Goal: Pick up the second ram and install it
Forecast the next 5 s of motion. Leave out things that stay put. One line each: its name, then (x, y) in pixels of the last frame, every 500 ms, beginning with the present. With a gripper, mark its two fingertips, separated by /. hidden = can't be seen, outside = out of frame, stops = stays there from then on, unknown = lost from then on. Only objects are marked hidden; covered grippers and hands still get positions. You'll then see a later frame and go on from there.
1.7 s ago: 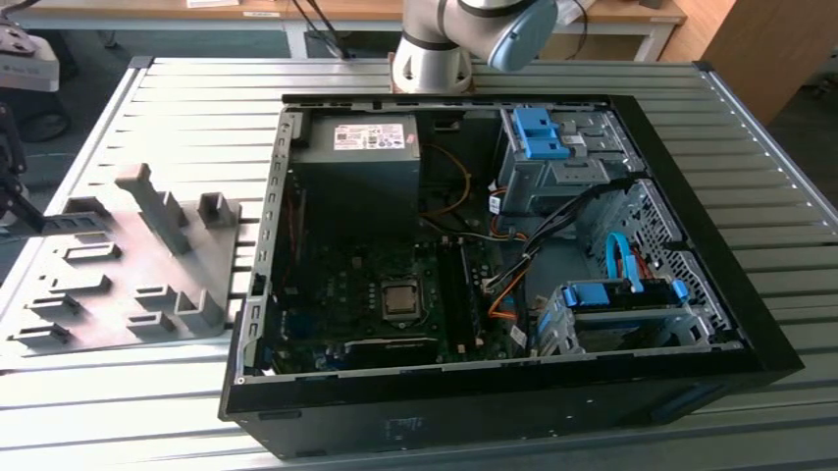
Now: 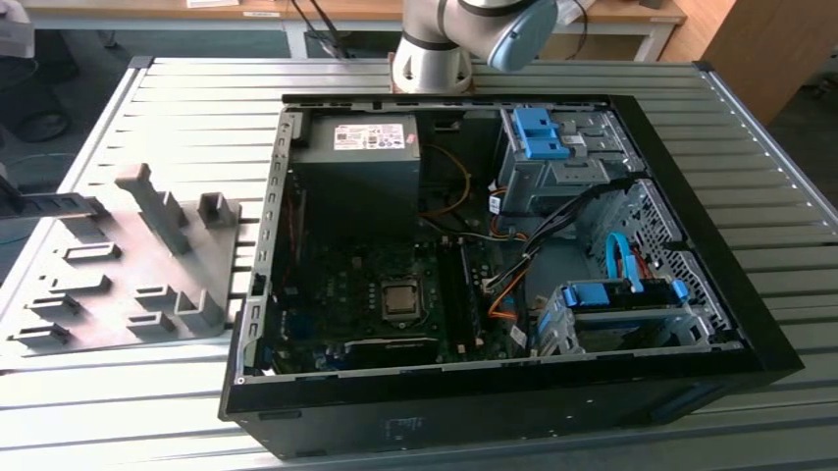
blue RAM stick: (22, 207) (12, 201) (4, 196) (1, 190) (0, 184) (0, 178) (0, 171) (0, 161) (0, 150) (0, 140) hidden
gripper: (13, 218)/(11, 222) (7, 213)/(5, 216) (2, 208)/(0, 212) outside outside outside outside outside outside outside outside

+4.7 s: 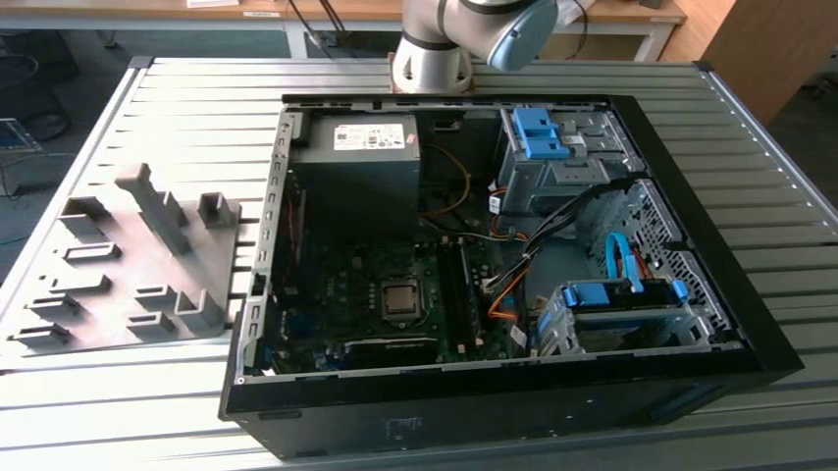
blue RAM stick: (0, 136) hidden hidden hidden hidden hidden hidden hidden hidden hidden (43, 124)
gripper: outside outside outside outside outside outside outside outside outside (1, 124)/outside (42, 133)/(40, 136)

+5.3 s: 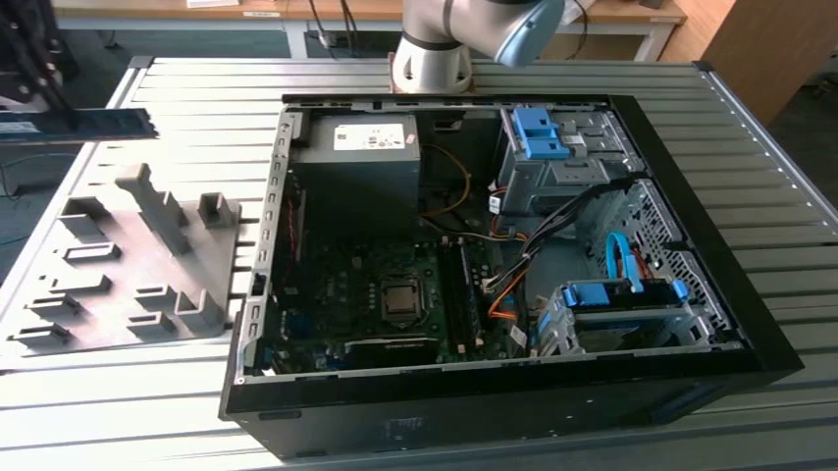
blue RAM stick: (51, 126) (86, 131) (119, 135) (151, 139) (184, 145) (217, 152) (247, 155) (272, 153) (297, 154) (325, 161) (352, 167)
gripper: (65, 136)/(64, 140) (101, 141)/(100, 145) (135, 144)/(134, 148) (168, 147)/(167, 151) (200, 153)/(200, 157) (231, 159)/(231, 162) (262, 165)/(262, 168) (283, 155)/(283, 158) (308, 159)/(308, 162) (336, 165)/(336, 168) (363, 171)/(363, 174)

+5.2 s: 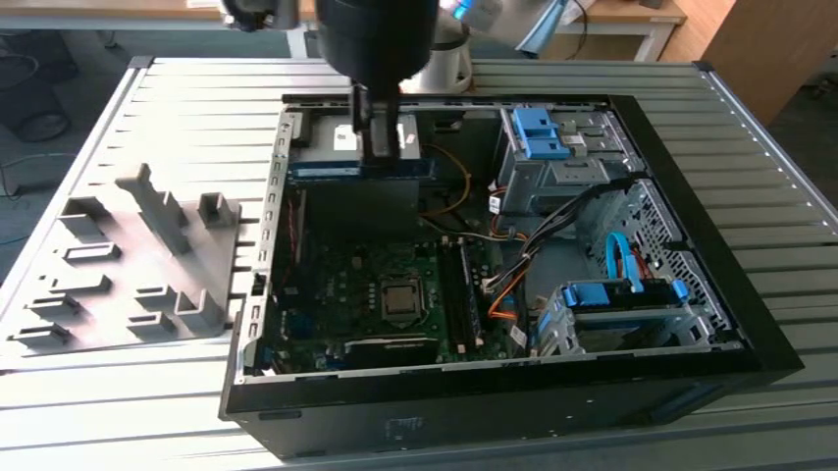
blue RAM stick: (363, 170) (386, 176) (410, 182) (432, 188) (445, 193) (450, 202) (450, 214) (450, 227) (449, 239) (449, 249) (447, 251)
gripper: (373, 173)/(373, 176) (397, 178)/(398, 181) (420, 182)/(421, 185) (443, 188)/(444, 191) (458, 193)/(459, 196) (464, 205)/(465, 209) (466, 221)/(466, 224) (466, 232)/(466, 235) (465, 240)/(466, 243) (462, 250)/(463, 253) (457, 256)/(458, 259)

